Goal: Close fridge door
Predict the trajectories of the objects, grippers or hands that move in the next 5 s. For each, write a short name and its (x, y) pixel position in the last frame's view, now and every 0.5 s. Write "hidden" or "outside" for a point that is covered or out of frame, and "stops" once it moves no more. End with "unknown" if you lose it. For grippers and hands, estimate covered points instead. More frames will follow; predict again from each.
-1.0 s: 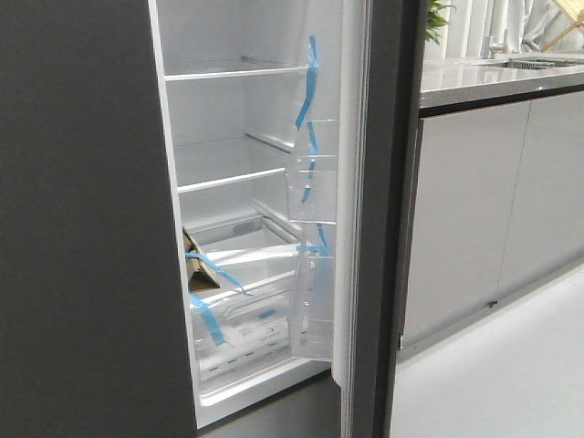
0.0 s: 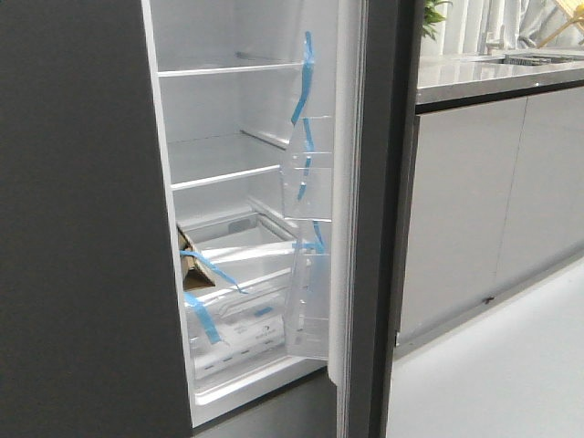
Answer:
dark gray fridge door: (361, 217) (358, 218) (366, 219) (392, 219) (418, 219) (442, 222) (464, 228) (469, 228) (469, 228) (470, 228) (464, 228)

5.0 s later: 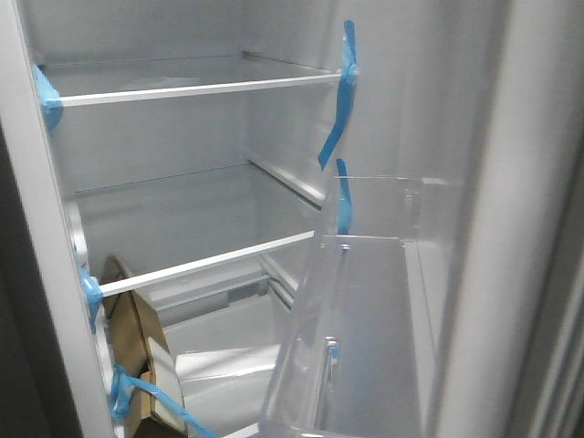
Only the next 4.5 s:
dark gray fridge door: (464, 228) (401, 219) (297, 214) (281, 214) (265, 214) (255, 214) stops

